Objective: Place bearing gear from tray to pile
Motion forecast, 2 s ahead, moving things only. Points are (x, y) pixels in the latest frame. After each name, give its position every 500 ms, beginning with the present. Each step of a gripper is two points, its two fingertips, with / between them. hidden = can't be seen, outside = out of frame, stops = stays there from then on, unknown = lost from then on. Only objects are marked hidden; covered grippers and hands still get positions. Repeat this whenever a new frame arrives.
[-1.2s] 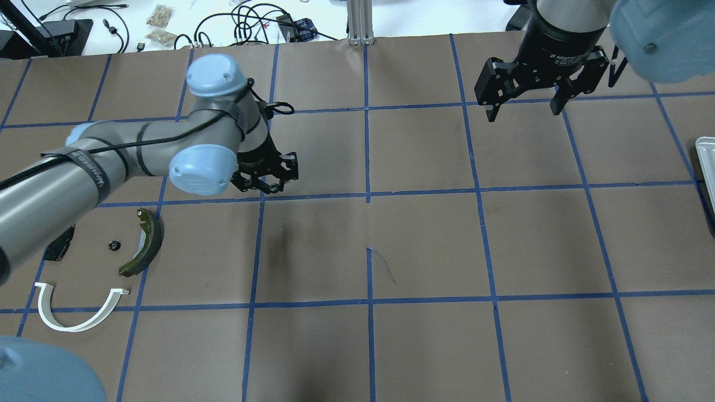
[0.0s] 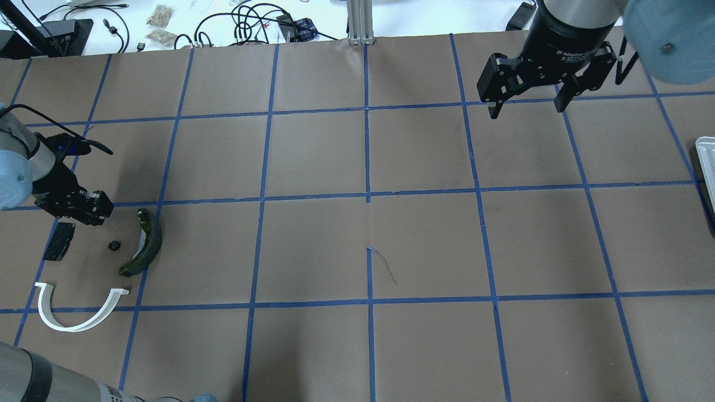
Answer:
robot's left gripper: (91, 223)/(103, 223) (79, 228)/(102, 228) (92, 180)/(139, 177) (173, 134)/(231, 132) (209, 109)/(262, 110)

